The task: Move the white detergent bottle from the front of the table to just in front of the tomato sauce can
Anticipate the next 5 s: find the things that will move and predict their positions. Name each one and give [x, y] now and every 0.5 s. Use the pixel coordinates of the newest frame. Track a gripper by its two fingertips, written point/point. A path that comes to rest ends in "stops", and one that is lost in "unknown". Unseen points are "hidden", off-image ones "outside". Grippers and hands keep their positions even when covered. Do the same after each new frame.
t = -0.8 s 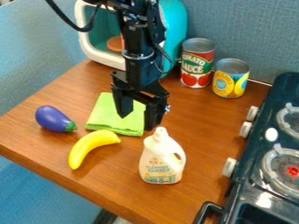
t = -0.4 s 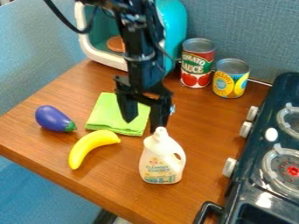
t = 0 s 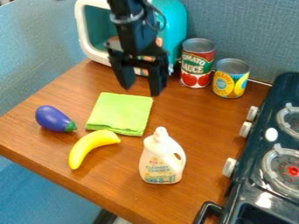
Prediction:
white detergent bottle: [162, 158] [162, 158] [162, 158] [162, 158] [162, 158] [162, 158] [162, 158] [160, 158] [157, 159] [169, 135] [182, 112]
black robot gripper: [128, 88]/[155, 95] [123, 72]/[155, 84] [126, 87]/[161, 102] [142, 124]/[177, 143] [149, 126]/[184, 146] [148, 128]/[183, 147] [143, 130]/[177, 148] [143, 133]/[168, 146] [147, 137]/[159, 142] [160, 113]/[170, 119] [172, 90]/[182, 95]

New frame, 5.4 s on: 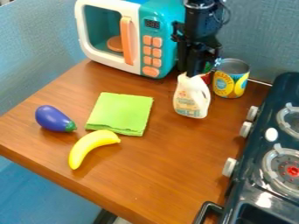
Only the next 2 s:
white detergent bottle: [192, 93] [195, 100] stops
black robot gripper: [183, 71]/[191, 76] [186, 78]/[196, 83] [185, 77]/[201, 87] [157, 77]/[179, 91] [116, 85]/[138, 100]

